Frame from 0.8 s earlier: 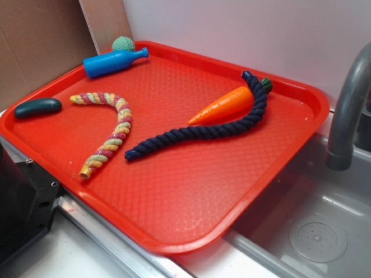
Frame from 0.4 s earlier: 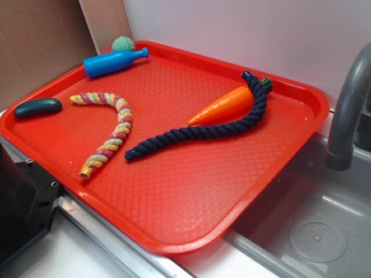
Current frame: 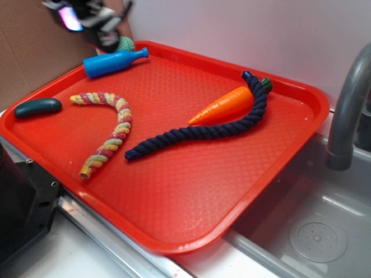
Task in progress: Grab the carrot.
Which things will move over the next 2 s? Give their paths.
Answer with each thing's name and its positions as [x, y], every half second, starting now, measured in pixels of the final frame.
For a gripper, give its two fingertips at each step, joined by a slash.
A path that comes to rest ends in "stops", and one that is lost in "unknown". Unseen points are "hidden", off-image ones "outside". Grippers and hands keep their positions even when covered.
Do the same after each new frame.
orange toy carrot: [230, 103] [232, 100] [235, 96] [234, 96] [212, 89]
dark blue rope: [215, 131] [217, 131] [218, 130] [221, 131] [224, 132]
robot's right gripper: [91, 44]/[117, 59] [164, 84]/[193, 99] [196, 102]/[227, 116] [237, 104]/[259, 125] [230, 107]/[242, 124]

